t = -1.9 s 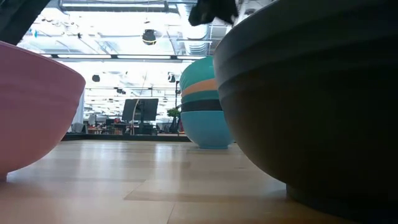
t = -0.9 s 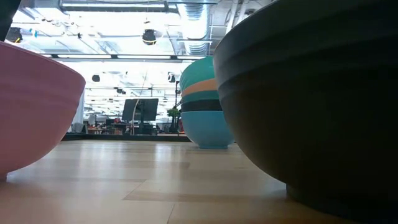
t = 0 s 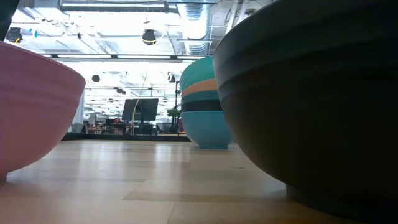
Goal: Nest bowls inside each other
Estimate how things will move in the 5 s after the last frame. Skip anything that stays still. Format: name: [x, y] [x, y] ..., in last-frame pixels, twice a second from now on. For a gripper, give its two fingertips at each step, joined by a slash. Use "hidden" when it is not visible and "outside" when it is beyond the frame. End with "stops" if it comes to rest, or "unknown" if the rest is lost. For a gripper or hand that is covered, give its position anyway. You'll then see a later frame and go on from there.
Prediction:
mint green bowl: [211, 82] [211, 82] [211, 84] [211, 88] [211, 92] [211, 94] [211, 93] [210, 90] [209, 88] stops
beige bowl: hidden hidden hidden hidden [215, 44] [210, 61] [208, 74] [207, 76] stops
robot's right gripper: [377, 127]/[369, 127] [368, 122]/[368, 122] [305, 3]/[305, 3] [262, 24]/[262, 24] [232, 52]/[232, 52] [217, 66]/[217, 67] [217, 81]/[218, 81] [218, 76]/[220, 77] [213, 73]/[215, 74] [215, 70]/[216, 72] [215, 65]/[219, 70]

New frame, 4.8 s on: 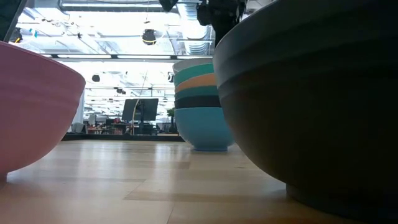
robot's left gripper: outside outside outside outside outside outside outside outside outside [34, 9]/[33, 8] [7, 39]/[6, 38]
robot's right gripper: [215, 59]/[217, 63] [214, 77]/[217, 79] [213, 83]/[214, 83] [208, 84]/[210, 86] [218, 18]/[221, 31] outside outside outside outside outside outside

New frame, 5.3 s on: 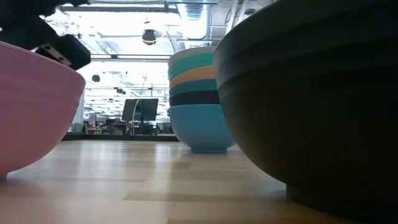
light blue bowl: [209, 128] [209, 128] [209, 128] [209, 128] [209, 128] [216, 128] stops
black bowl: [209, 114] [209, 114] [209, 114] [209, 114] [209, 114] [216, 114] stops
dark teal bowl: [209, 103] [209, 103] [209, 103] [209, 103] [209, 103] [216, 103] stops
orange bowl: [209, 92] [209, 92] [209, 92] [209, 92] [209, 92] [216, 93] [218, 95] [217, 96] stops
mint green bowl: [208, 81] [208, 81] [208, 81] [208, 81] [208, 81] [215, 82] [218, 85] [216, 85] stops
beige bowl: [208, 72] [208, 72] [208, 72] [208, 72] [208, 72] [215, 73] [218, 74] [216, 75] [213, 75] [214, 73] [215, 71]
pink bowl: [3, 109] [3, 109] [3, 109] [61, 3] [193, 0] [211, 26] [221, 48] [220, 51] [211, 59] [213, 58] [215, 57]
robot's left gripper: outside [54, 68]/[38, 54] [50, 124]/[35, 116] [108, 49]/[108, 48] [192, 3]/[192, 3] [208, 61]/[208, 61] [211, 67]/[213, 63] [214, 52]/[217, 45] [205, 57]/[207, 50] [204, 55]/[206, 48] [210, 15]/[211, 4]

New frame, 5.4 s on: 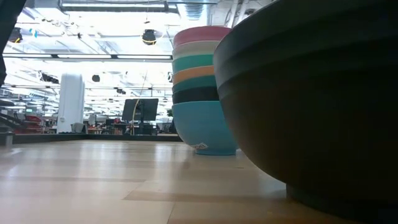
black ribbed bowl: [354, 100] [334, 98] [314, 96] [274, 16] [240, 6] [219, 35] [211, 35] stops
robot's right gripper: outside [338, 79]/[342, 84] [310, 104]/[312, 106] [285, 1]/[285, 1] outside [233, 36]/[235, 37] [227, 59]/[232, 62] outside/[233, 6] outside outside outside

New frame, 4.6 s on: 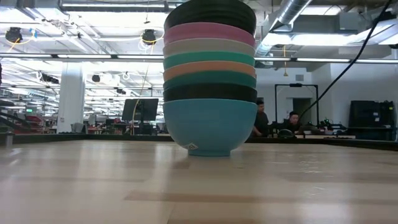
off-white bowl: hidden hidden hidden hidden hidden hidden hidden hidden hidden [274, 9] [248, 4]

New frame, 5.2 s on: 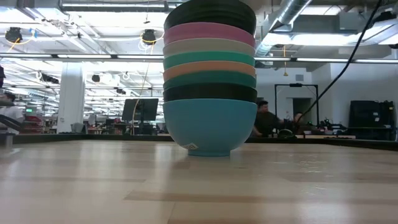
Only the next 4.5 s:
mint green bowl: [209, 80] [209, 78] [212, 79] [214, 82] stops
beige bowl: [209, 68] [209, 66] [212, 68] [214, 71] stops
pink bowl: [209, 54] [210, 52] [213, 54] [215, 59] stops
black ribbed bowl: [210, 34] [212, 31] [215, 39] [217, 47] stops
off-white bowl: [231, 0] [218, 9] [217, 23] [218, 33] stops
robot's right gripper: outside outside outside [193, 21]/[199, 29] outside outside outside outside outside outside

